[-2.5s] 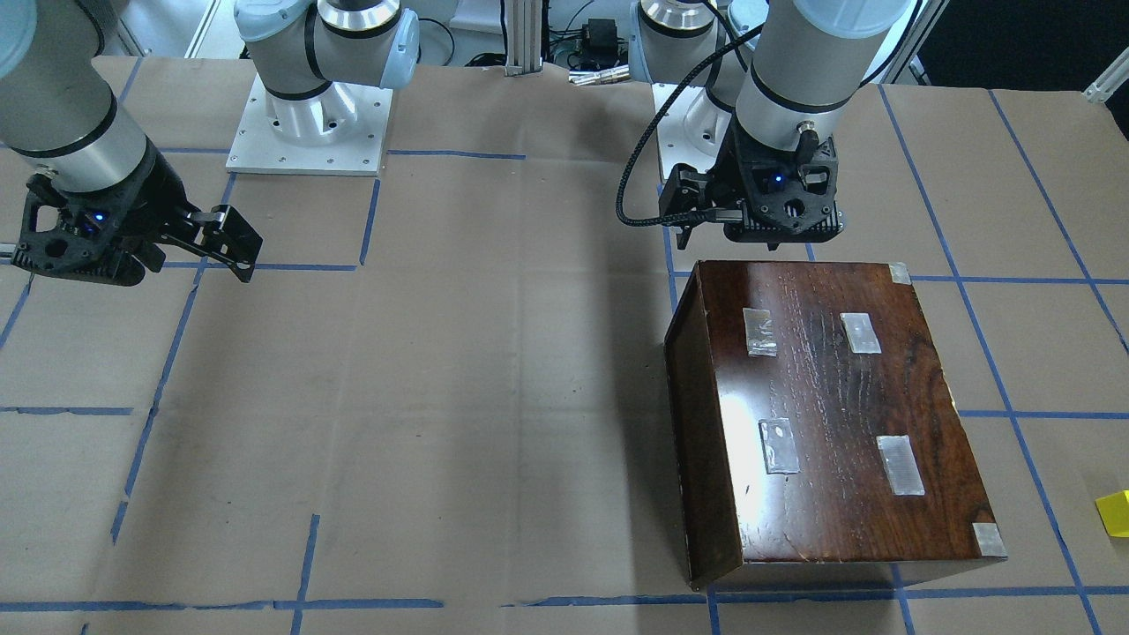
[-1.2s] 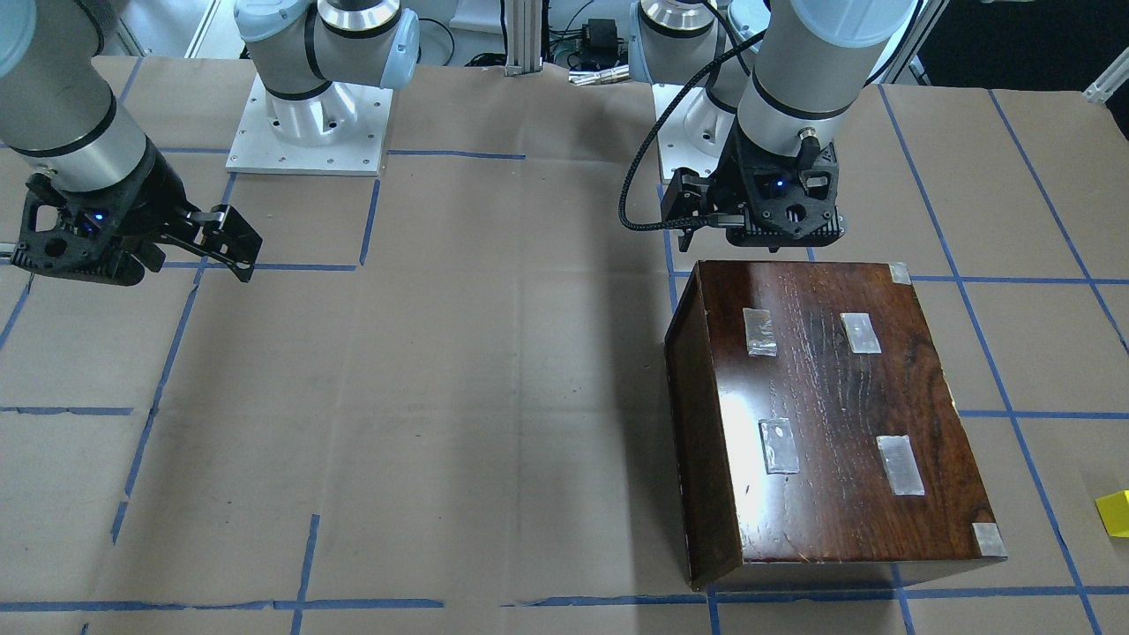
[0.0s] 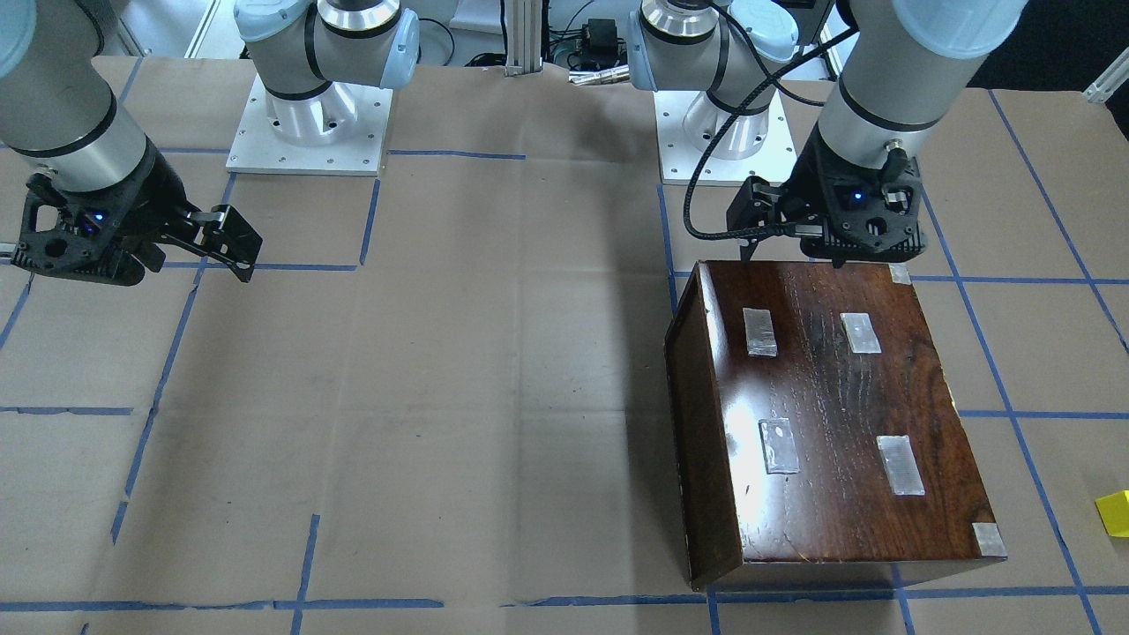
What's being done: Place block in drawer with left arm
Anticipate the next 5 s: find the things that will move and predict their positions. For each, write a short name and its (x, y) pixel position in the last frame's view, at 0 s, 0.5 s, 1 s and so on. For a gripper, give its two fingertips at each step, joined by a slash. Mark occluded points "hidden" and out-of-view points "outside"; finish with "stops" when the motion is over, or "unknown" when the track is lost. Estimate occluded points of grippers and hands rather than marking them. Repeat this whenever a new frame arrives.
robot's left gripper: (832, 261)/(749, 256) (974, 276)/(893, 273) (1086, 290)/(1008, 287) (1097, 331)/(1033, 321) (1062, 385)/(1010, 371) (1031, 417)/(989, 400) (1005, 426)/(966, 411) (994, 430)/(955, 417) (983, 436)/(945, 423) stops

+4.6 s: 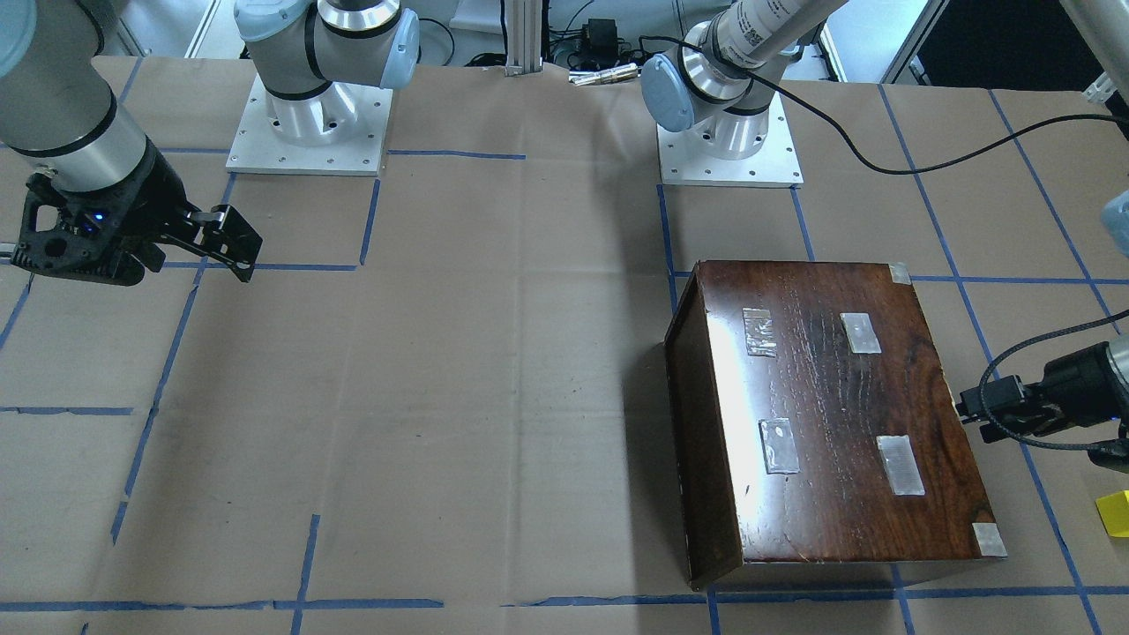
light wooden drawer: (854, 418) (867, 417) (881, 417) (899, 416) (923, 416) (947, 416) (955, 416) stops
robot's left gripper: (979, 435)/(938, 423) (986, 430)/(942, 420) (1016, 429)/(966, 421) (1041, 435)/(988, 428) (1068, 430)/(1013, 424) (1103, 423)/(1045, 417) (1114, 418)/(1055, 412) outside/(1073, 410) outside/(1121, 439) outside outside/(1102, 515)

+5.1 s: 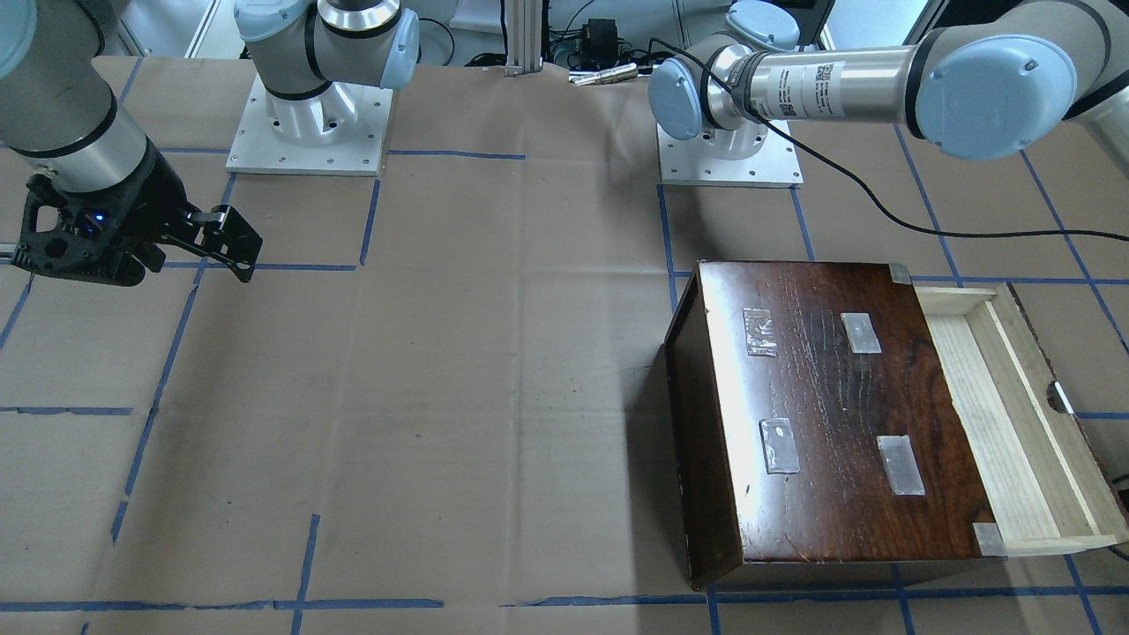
yellow block: hidden hidden hidden (1099, 342) (1058, 363) (998, 394) (982, 401) stops
robot's left gripper: outside/(1097, 515) outside/(1107, 509) outside outside (1022, 360)/(982, 359) (981, 394)/(944, 393) (995, 398)/(945, 398) (1051, 374)/(980, 375) (982, 312)/(902, 314) (820, 257)/(738, 256) (790, 240)/(708, 238)

